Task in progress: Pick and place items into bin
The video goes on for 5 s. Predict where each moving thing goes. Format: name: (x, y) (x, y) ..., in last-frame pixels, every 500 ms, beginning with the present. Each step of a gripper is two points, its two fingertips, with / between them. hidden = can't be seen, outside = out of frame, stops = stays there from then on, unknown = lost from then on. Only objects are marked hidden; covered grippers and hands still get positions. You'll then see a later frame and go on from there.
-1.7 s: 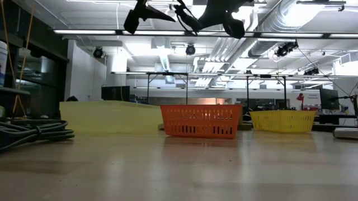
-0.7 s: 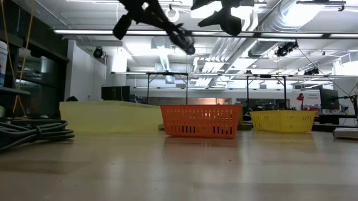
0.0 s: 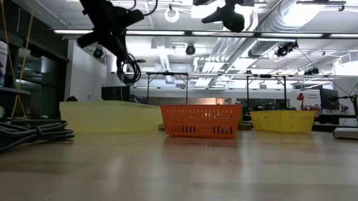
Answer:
thick black bundled cord: (35, 133) (35, 133) (35, 133) (35, 133) (35, 133) (35, 133) (35, 133) (36, 127) (44, 87) (93, 43) (106, 62)
robot's left gripper: (125, 60)/(125, 60) (130, 66)/(133, 65) (130, 67)/(138, 63) (103, 65)/(111, 60) (51, 80)/(72, 77) (42, 119)/(81, 118) (47, 138)/(79, 140) (70, 139)/(72, 139) (90, 108)/(91, 107) (119, 41)/(120, 41) (119, 56)/(120, 56)
robot's right gripper: (196, 5)/(201, 21) (196, 5)/(201, 21) (196, 6)/(201, 22) (199, 10)/(204, 25) (204, 16)/(209, 32) (206, 16)/(211, 32) (206, 17)/(211, 32) (206, 18)/(211, 31) (207, 20)/(211, 32) stops

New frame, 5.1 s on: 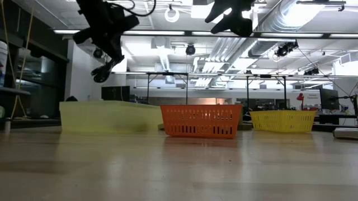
robot's left gripper: (119, 59)/(119, 59) (126, 69)/(127, 69) (123, 70)/(129, 73) (127, 75)/(134, 74) (141, 68)/(147, 63) (138, 47)/(142, 41) (137, 42)/(140, 36) (145, 37)/(149, 30) (153, 28)/(157, 21) (147, 13)/(150, 6) (142, 9)/(144, 2)
robot's right gripper: (206, 22)/(210, 32) (206, 23)/(210, 32) (205, 26)/(211, 36) (209, 40)/(216, 48) (211, 62)/(215, 68) (207, 73)/(209, 76) (208, 89)/(206, 89) (204, 94)/(200, 94) (207, 106)/(203, 106) (214, 111)/(209, 112) (215, 121)/(208, 122)

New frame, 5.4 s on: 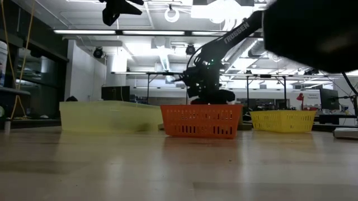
red coiled cable: hidden hidden hidden (187, 90) (145, 69) hidden hidden hidden hidden hidden hidden
robot's left gripper: (140, 13)/(142, 5) (140, 13)/(142, 5) (141, 12)/(142, 5) (141, 12)/(142, 5) outside outside outside outside outside stops
robot's right gripper: (215, 124)/(206, 125) (213, 131)/(209, 132) (209, 121)/(208, 121) (197, 93)/(197, 93) (158, 76)/(158, 76) (132, 69)/(131, 66) (139, 70)/(137, 64) (176, 73)/(177, 74) (190, 80)/(193, 84) (203, 114)/(206, 116) (210, 132)/(213, 134)

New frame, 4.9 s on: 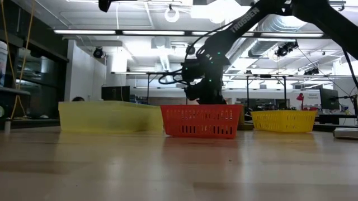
flat white package: hidden hidden hidden (191, 100) (199, 89) (234, 82) (267, 89) (275, 97) hidden hidden hidden
robot's right gripper: (208, 129)/(211, 131) (213, 137)/(213, 137) (206, 118)/(206, 118) (204, 98)/(204, 98) (217, 83)/(217, 83) (249, 68)/(249, 68) (285, 73)/(285, 73) (289, 85)/(289, 85) (290, 86)/(290, 86) (288, 86)/(293, 85) (296, 79)/(302, 79)

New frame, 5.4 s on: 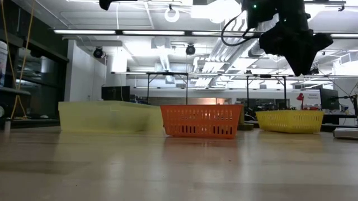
orange plastic basket: (201, 121) (201, 121) (201, 121) (201, 121) (206, 121) (211, 121) stops
robot's left gripper: outside (134, 2)/outside outside outside (134, 0)/outside (134, 2)/outside (133, 7)/outside (143, 15)/(145, 7) stops
robot's right gripper: (300, 76)/(305, 76) (307, 72)/(314, 72) (320, 77)/(319, 80) (321, 102)/(313, 105) (336, 110)/(323, 114) (341, 124)/(328, 126) (315, 111)/(306, 114) (342, 95)/(334, 98) (357, 117)/(347, 117) (357, 123)/(340, 124) outside/(343, 138)

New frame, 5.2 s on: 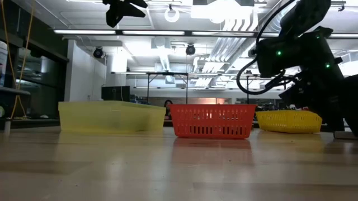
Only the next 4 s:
flat beige box: (349, 134) (345, 132) (333, 122) (308, 101) (289, 88) (290, 105) (288, 107) hidden hidden
robot's right gripper: outside/(349, 145) outside (339, 100)/(339, 100) (296, 45)/(296, 45) (290, 81)/(290, 81) (290, 98)/(290, 98) (288, 100)/(287, 99) (290, 99)/(286, 99) (260, 71)/(260, 71)

